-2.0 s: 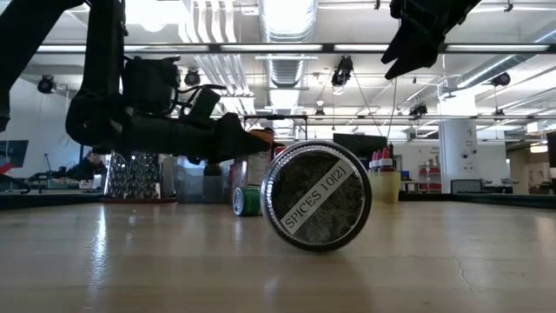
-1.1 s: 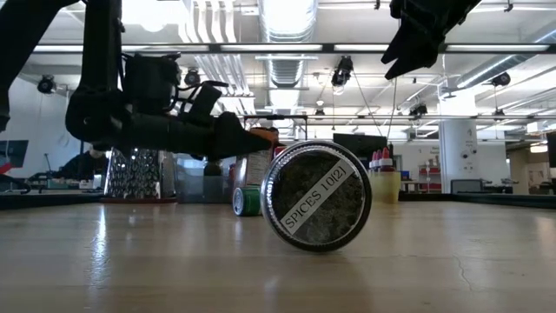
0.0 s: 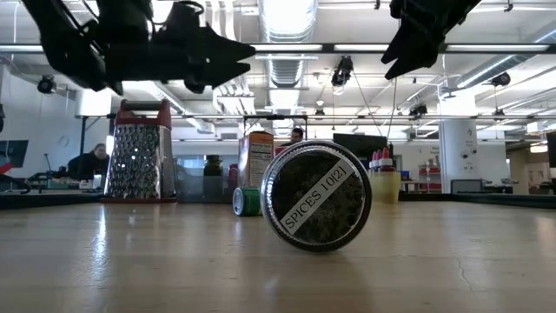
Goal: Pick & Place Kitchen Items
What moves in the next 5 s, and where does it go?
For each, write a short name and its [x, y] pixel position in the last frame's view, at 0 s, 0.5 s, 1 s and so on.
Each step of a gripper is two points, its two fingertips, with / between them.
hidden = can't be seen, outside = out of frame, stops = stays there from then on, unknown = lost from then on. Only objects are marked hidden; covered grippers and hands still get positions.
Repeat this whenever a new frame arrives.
orange Mini-Wheats cereal box: [256, 170] [256, 170] [256, 170] [256, 170] [256, 170] [256, 170] [256, 170] [256, 170] [255, 170] [255, 170] [272, 160]
robot's left gripper: [251, 68]/[256, 52] [230, 82]/[221, 76] [241, 92]/[218, 94] [252, 101]/[220, 108] [259, 98]/[225, 108] [261, 118]/[226, 129] [265, 141]/[230, 151] [263, 148]/[228, 156] [259, 149]/[233, 154] [256, 148]/[236, 152] [267, 143]/[256, 145]
robot's right gripper: [384, 64]/[387, 79] [363, 43]/[370, 61] [361, 39]/[366, 57] stops

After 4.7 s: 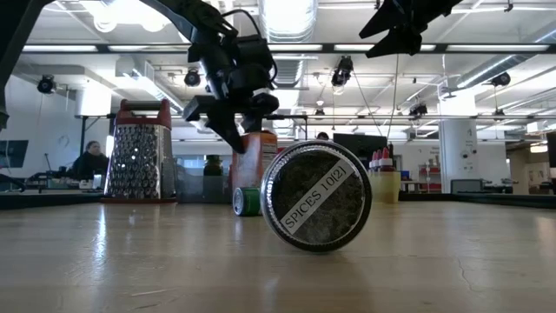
orange Mini-Wheats cereal box: [255, 170] [283, 154] [298, 137] [295, 141] [293, 140] [292, 136] [291, 154] [293, 165] stops
robot's left gripper: [258, 148]/[241, 151] [275, 138]/[267, 140] [289, 118]/[287, 122] [286, 117]/[284, 121] [287, 122]/[286, 123] [282, 113]/[281, 118] [284, 130]/[282, 137] [288, 143]/[287, 150] [289, 146]/[288, 153] [286, 138]/[284, 151] [287, 113]/[285, 128]

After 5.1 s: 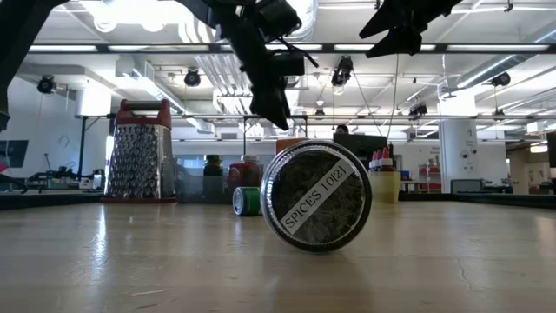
glass spice jar with white label: [316, 195] [316, 195] [316, 195] [316, 195] [316, 195] [316, 195] [316, 195] [315, 195] [313, 196] [297, 196] [307, 196]
robot's left gripper: [286, 113]/[284, 127] [288, 104]/[290, 105] [297, 81]/[271, 66] [305, 53]/[257, 45] [309, 68]/[247, 67] [322, 137]/[267, 134] [323, 156]/[270, 156] [316, 173]/[262, 172] [312, 177]/[246, 181] [324, 168]/[256, 183] [339, 143]/[278, 142]

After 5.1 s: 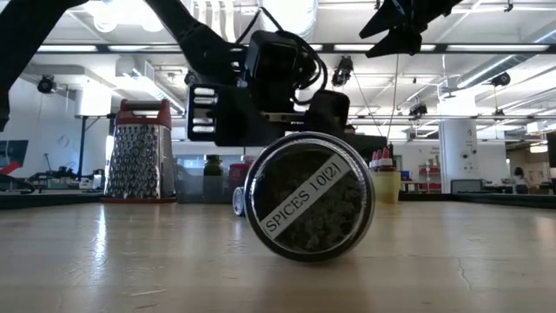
glass spice jar with white label: [310, 197] [301, 196] [296, 196] [304, 196] [309, 197] [302, 196] [297, 196] [313, 197] [359, 198] [400, 198] [387, 198]
robot's left gripper: [340, 138]/[280, 137] [351, 124]/[296, 125] [337, 77]/[276, 79] [371, 95]/[301, 91] [349, 120]/[268, 115] [340, 148]/[261, 145] [344, 147]/[265, 142] [349, 142]/[269, 132] [388, 193]/[319, 190] [370, 182]/[319, 173] [290, 58]/[287, 52]

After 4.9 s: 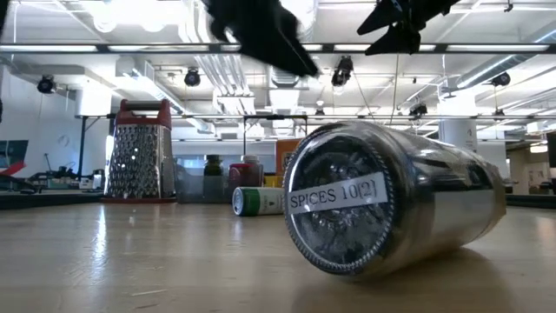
glass spice jar with white label: [396, 198] [361, 198] [366, 198] [373, 198] [358, 197] [364, 198] [386, 198] [402, 197] [403, 197] [373, 160] [337, 88]
robot's left gripper: [317, 77]/[307, 78] [211, 31]/[219, 15] [195, 58]/[202, 31] [216, 71]/[232, 31] [289, 96]/[337, 44] [297, 138]/[357, 108] [327, 164]/[398, 128] [369, 212]/[450, 178] [378, 233]/[454, 204] [359, 169]/[409, 149] [313, 47]/[348, 23]
robot's right gripper: [359, 36]/[365, 55] [350, 12]/[346, 36] outside/[357, 5] [473, 38]/[401, 82] [476, 54]/[423, 81] outside/[423, 28] outside/[423, 25] outside/[423, 27] outside/[424, 24] outside/[424, 19] [458, 19]/[431, 41]

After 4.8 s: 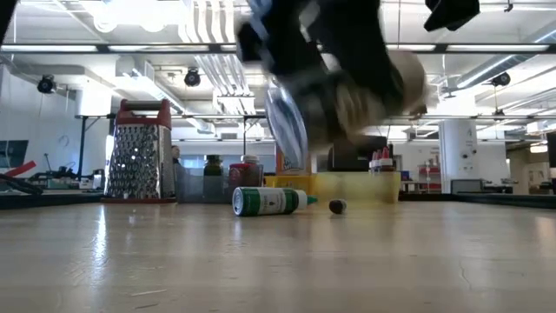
glass spice jar with white label: [345, 107] [324, 58] [304, 10] [308, 0] hidden hidden [328, 2] [348, 15] [367, 27] [379, 29] [365, 21]
robot's left gripper: [340, 102]/[382, 87] outside outside outside outside outside outside outside [317, 12]/outside [343, 20]/outside [341, 17]/outside
robot's right gripper: [458, 4]/[429, 28] [428, 5]/[398, 33] outside/[340, 42] outside/[304, 6] outside outside outside/[296, 3] [345, 41]/[334, 63] [363, 47]/[346, 71] [375, 60]/[353, 80] [365, 56]/[346, 76]

